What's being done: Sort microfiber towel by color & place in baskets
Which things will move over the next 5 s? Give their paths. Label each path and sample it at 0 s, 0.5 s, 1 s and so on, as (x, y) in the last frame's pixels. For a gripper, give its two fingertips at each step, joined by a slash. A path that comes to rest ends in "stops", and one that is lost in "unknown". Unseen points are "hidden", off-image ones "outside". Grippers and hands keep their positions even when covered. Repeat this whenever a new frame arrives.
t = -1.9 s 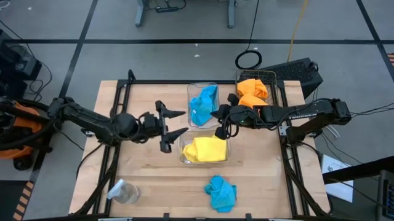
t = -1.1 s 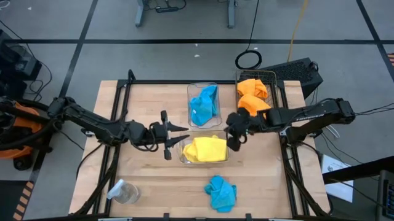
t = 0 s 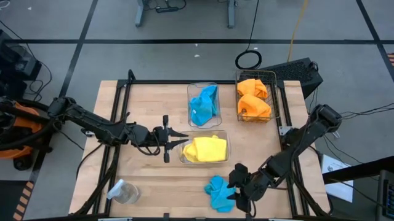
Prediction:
blue microfiber towel: (220, 193) (220, 193) (220, 194) (219, 195) (218, 192) (212, 172) (203, 144) (197, 132) (200, 117) (203, 106) (203, 109)
robot's left gripper: (188, 136)/(189, 140) (189, 132)/(189, 135) (189, 128)/(190, 131) (189, 128)/(190, 131) (189, 128)/(190, 132) (190, 138)/(190, 142) (189, 146)/(188, 150) (188, 145)/(188, 148) stops
robot's right gripper: (227, 199)/(227, 189) (227, 201)/(227, 189) (227, 200)/(227, 188) (226, 198)/(227, 187) (228, 194)/(228, 193) (220, 177)/(220, 175) (207, 150)/(207, 148) (204, 119)/(204, 117) (211, 99)/(212, 98) (210, 105)/(211, 104) (209, 109)/(212, 104)

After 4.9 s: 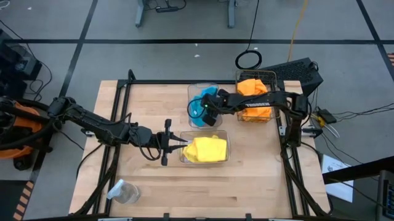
robot's left gripper: (188, 142)/(187, 145) (187, 142)/(187, 145) (187, 142)/(187, 145) (188, 142)/(187, 145) (187, 141)/(187, 145) (184, 138)/(184, 141) (181, 133)/(182, 136) (179, 134)/(179, 137) (178, 142)/(178, 142) (168, 137)/(168, 137) (164, 134)/(164, 134)
robot's right gripper: (210, 109)/(212, 106) (206, 112)/(209, 105) (206, 105)/(206, 104) (204, 103)/(204, 102) (214, 123)/(214, 123) (232, 143)/(232, 143) (239, 149)/(239, 149) (240, 149)/(240, 148) (240, 149)/(240, 149) (239, 146)/(239, 146) (241, 143)/(241, 143)

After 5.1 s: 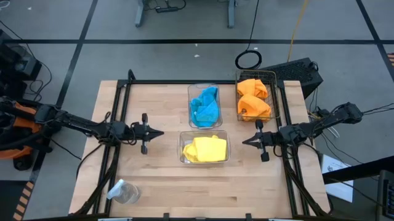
robot's left gripper: (164, 133)/(164, 133) (162, 132)/(162, 132) (161, 131)/(161, 131) (161, 131)/(161, 131) (161, 130)/(161, 130) (161, 127)/(161, 127) (159, 128)/(159, 128) (154, 121)/(154, 121) (154, 127)/(154, 127) stops
robot's right gripper: (242, 143)/(242, 143) (248, 144)/(248, 144) (250, 142)/(250, 142) (248, 136)/(248, 136) stops

